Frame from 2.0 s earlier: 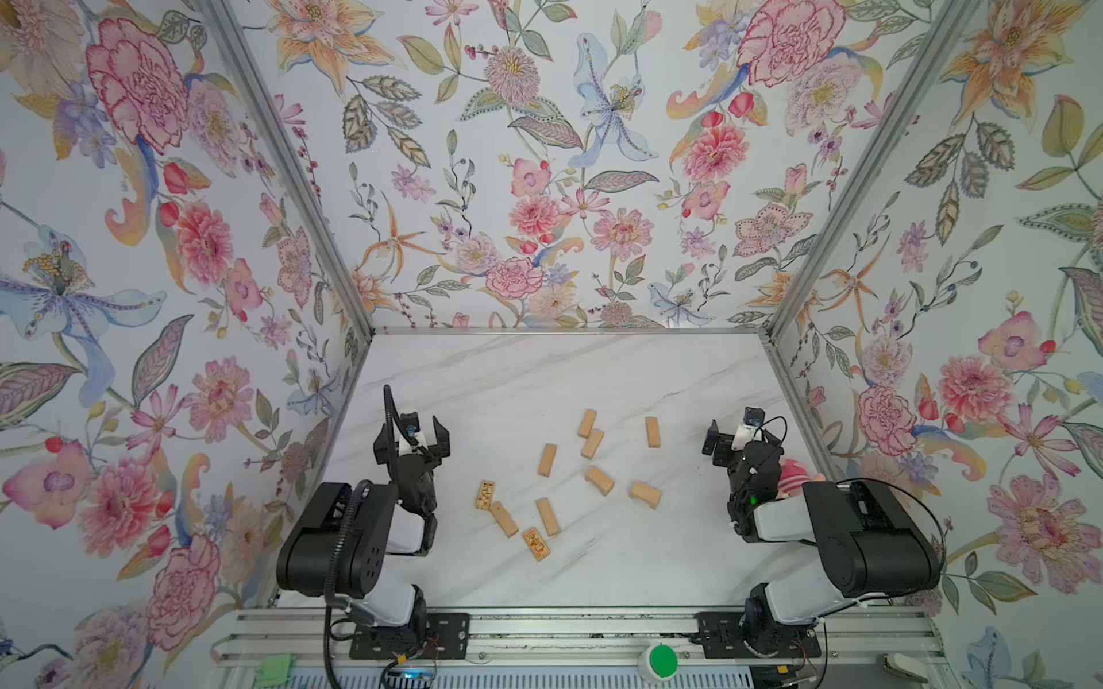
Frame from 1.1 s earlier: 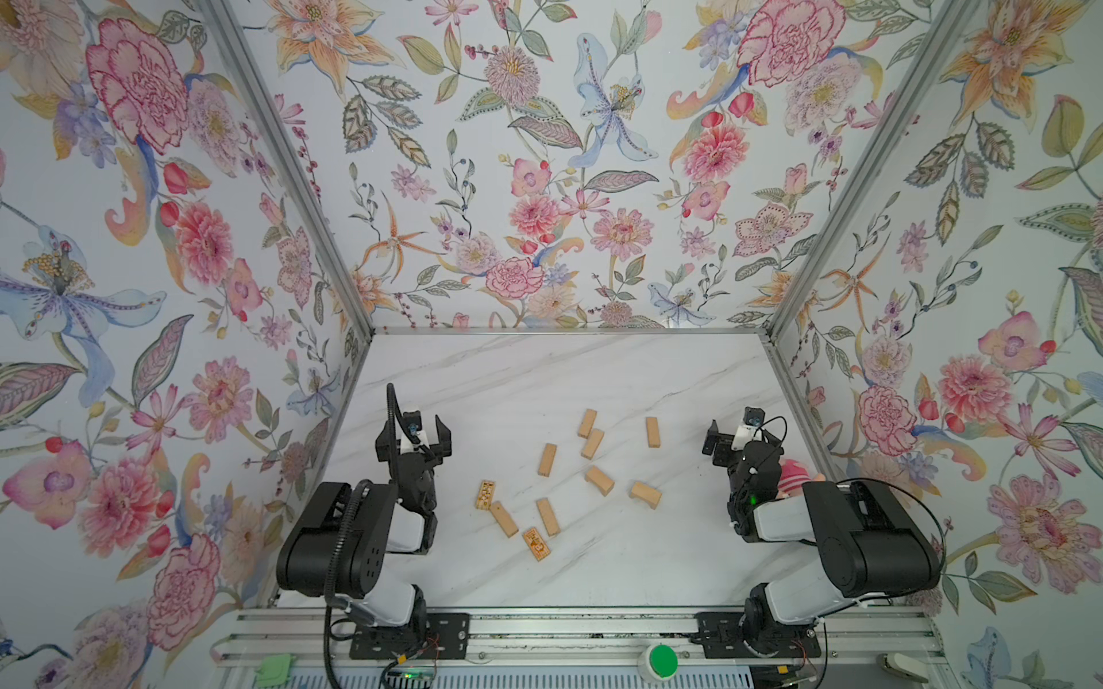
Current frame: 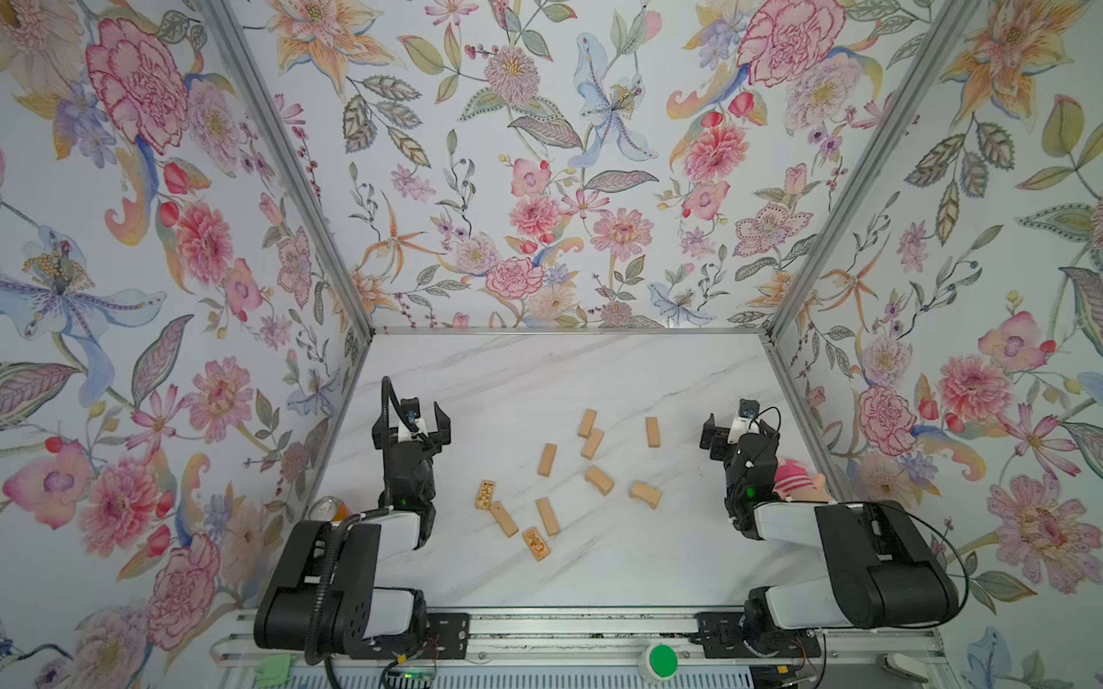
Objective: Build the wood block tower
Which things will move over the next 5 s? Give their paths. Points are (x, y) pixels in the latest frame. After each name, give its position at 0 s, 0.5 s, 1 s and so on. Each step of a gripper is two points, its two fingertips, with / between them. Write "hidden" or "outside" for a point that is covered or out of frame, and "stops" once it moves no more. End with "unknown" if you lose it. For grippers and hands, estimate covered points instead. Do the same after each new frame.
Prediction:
plain wood block: (653, 432) (653, 432) (653, 432) (653, 432) (653, 432) (653, 432) (650, 432) (635, 428) stops
left gripper: (384, 405)/(434, 401) (445, 396)/(495, 394) (505, 424)/(550, 429) (514, 425)/(557, 431) (518, 426)/(560, 431) (520, 427)/(561, 433) (518, 429)/(559, 434) (510, 430)/(553, 435) (506, 433)/(549, 439) (500, 434)/(545, 439) (492, 437)/(539, 441)
right gripper: (712, 413)/(753, 419) (705, 367)/(741, 372) (655, 412)/(688, 413) (643, 417)/(674, 417) (640, 417)/(668, 417) (641, 424)/(666, 424) (640, 428)/(660, 428) (624, 425)/(645, 425) (614, 421)/(640, 421) (599, 417)/(628, 417) (586, 432)/(614, 433)

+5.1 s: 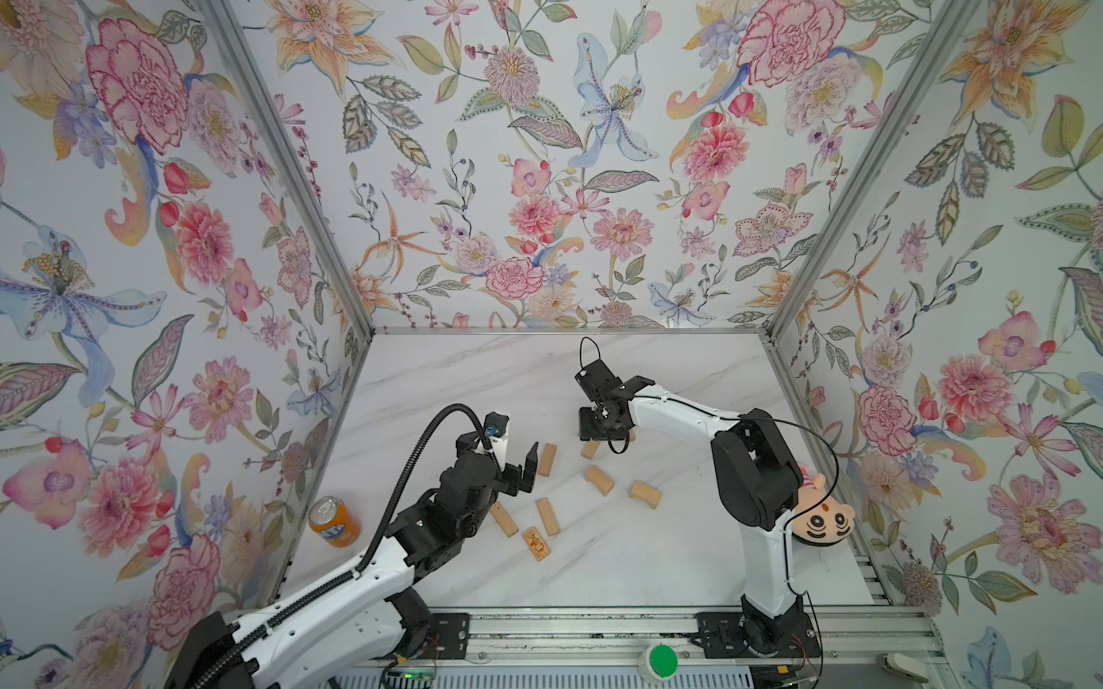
plain wood block: (593, 443) (595, 443) (605, 441) (620, 432) (618, 428) stops
right gripper: (582, 436)/(610, 438) (586, 441)/(606, 443) (595, 439)/(616, 441) (610, 429)/(632, 429) (610, 425)/(635, 425) (610, 421)/(638, 421) (608, 423)/(641, 423) (608, 427)/(642, 427) (610, 426)/(639, 426) stops

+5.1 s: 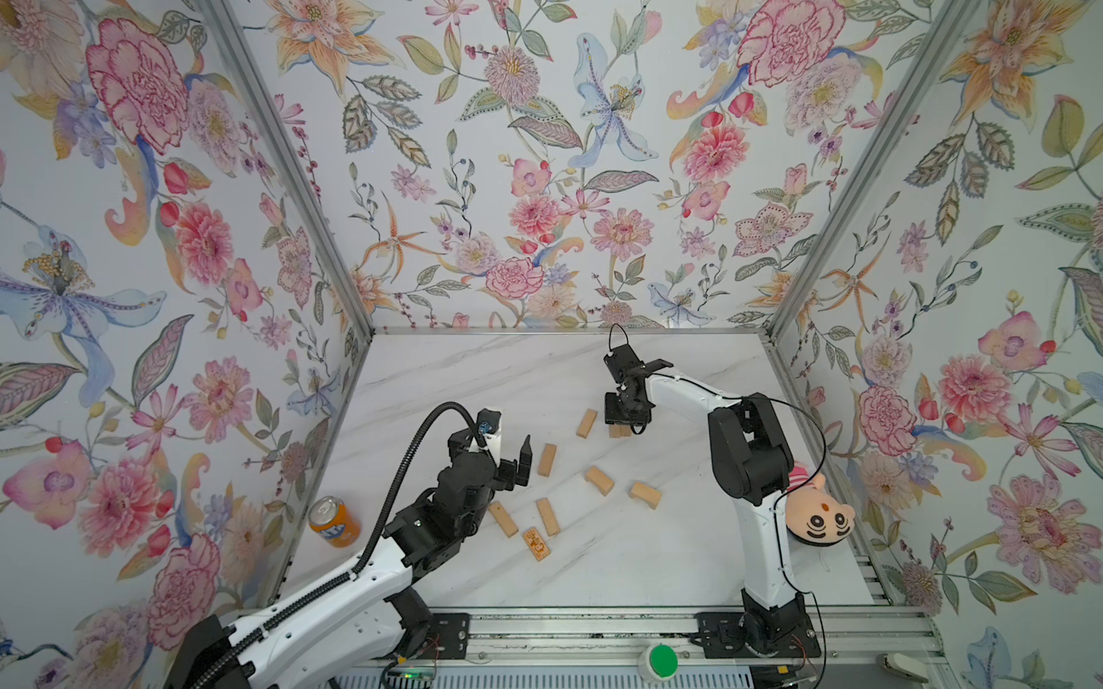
left gripper: (481, 432)/(529, 434) (479, 432)/(527, 434) (476, 435)/(524, 436) (471, 438)/(519, 440) (465, 441)/(515, 442) (464, 441)/(515, 441) (462, 441)/(514, 441) (462, 441)/(514, 441) (483, 444)/(530, 449) (497, 451)/(542, 462) (502, 455)/(546, 468)
right gripper: (607, 422)/(632, 422) (596, 424)/(627, 424) (584, 422)/(618, 421) (567, 425)/(600, 421) (565, 430)/(598, 427) (565, 434)/(596, 430) (556, 439)/(587, 434) (549, 436)/(583, 430) (556, 425)/(589, 415) (564, 419)/(595, 409) (565, 421)/(596, 410)

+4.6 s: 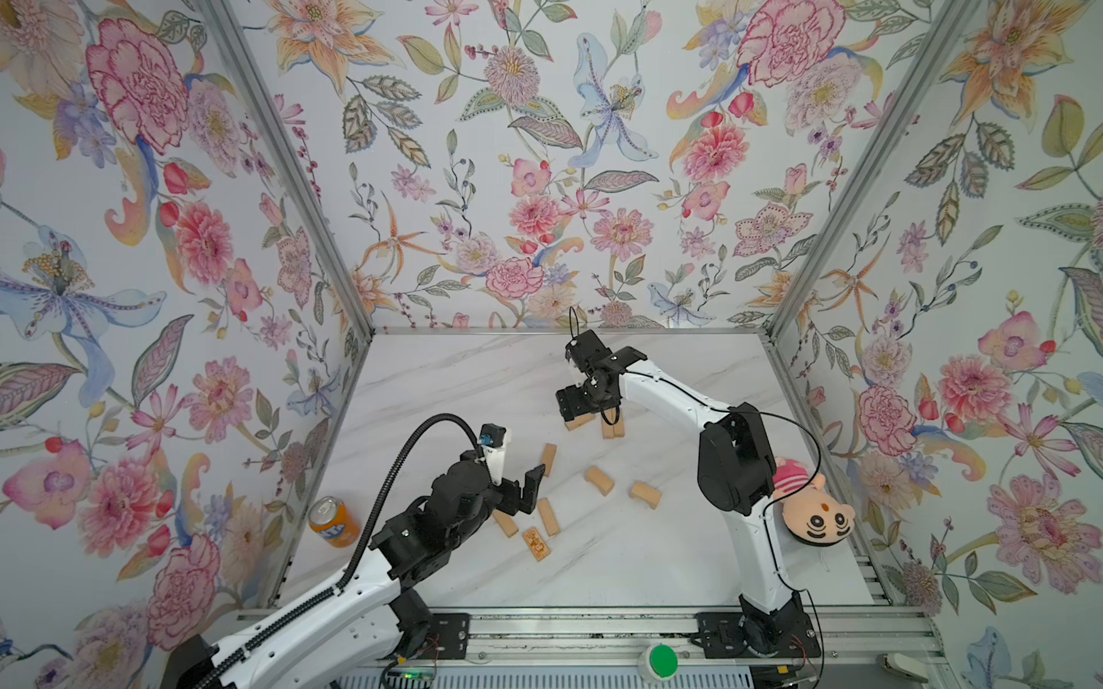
right gripper: (565, 419)/(596, 408) (565, 422)/(596, 411) (561, 421)/(592, 410) (560, 424)/(591, 414) (559, 424)/(590, 414) (558, 425)/(589, 415) (560, 427)/(591, 416) (563, 429)/(593, 417) (565, 424)/(594, 413) (567, 417)/(595, 407) (595, 414)/(624, 405)

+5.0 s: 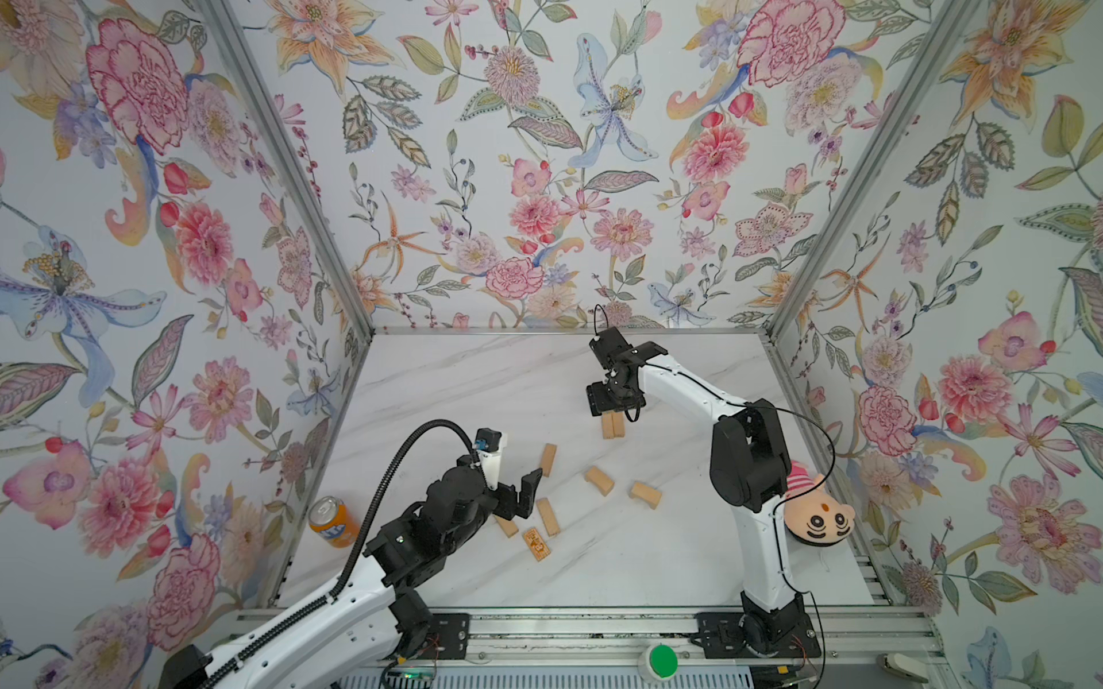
left gripper: (496, 455)/(541, 469) (496, 455)/(541, 467) (496, 455)/(541, 467) (496, 456)/(541, 468) (495, 456)/(541, 468) (495, 459)/(541, 471) (495, 465)/(542, 477) (496, 472)/(543, 484) (502, 480)/(546, 494) (512, 488)/(551, 505) (515, 489)/(551, 504)
right gripper: (595, 413)/(624, 405) (599, 420)/(627, 412) (598, 422)/(626, 413) (597, 423)/(626, 414) (596, 424)/(626, 415) (597, 426)/(627, 418) (599, 433)/(629, 424) (600, 440)/(631, 430) (607, 451)/(638, 441) (610, 464)/(640, 453) (599, 467)/(629, 455)

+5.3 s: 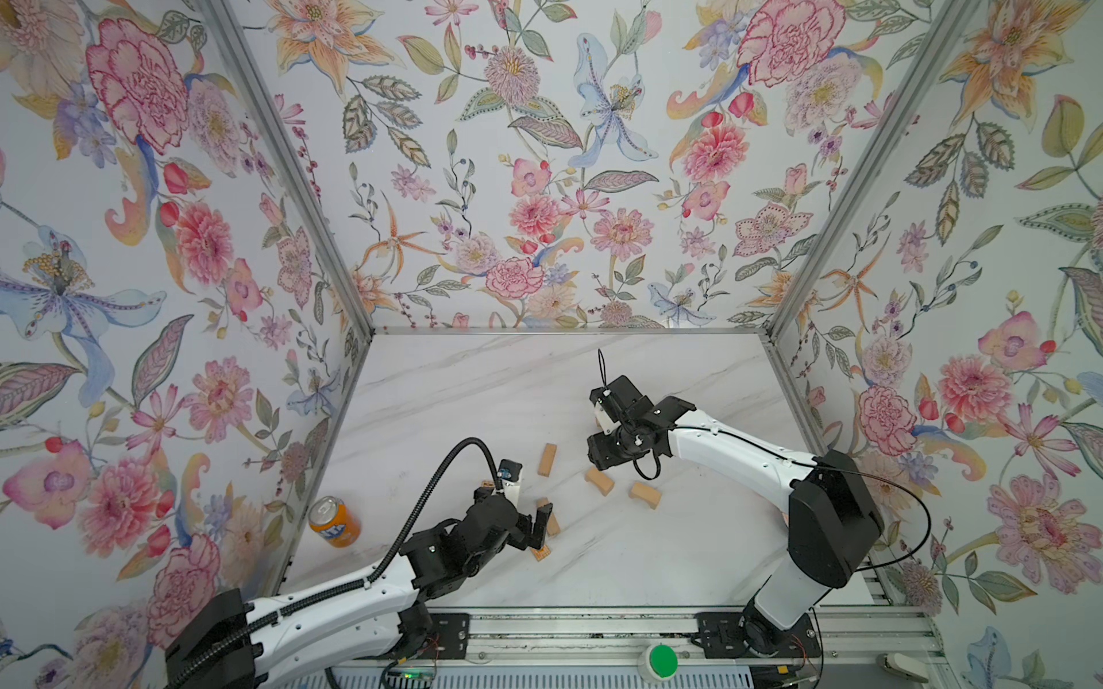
left gripper: (515, 487)/(551, 503) (508, 484)/(548, 500) (495, 489)/(539, 501) (486, 494)/(533, 505) (483, 494)/(530, 504) (481, 494)/(527, 503) stops
right gripper: (596, 467)/(626, 455) (591, 472)/(620, 460) (565, 475)/(593, 460) (543, 472)/(562, 481) (538, 469)/(558, 479) (533, 467)/(553, 477) (533, 472)/(551, 481) (536, 462)/(553, 472) (538, 456)/(553, 468) stops

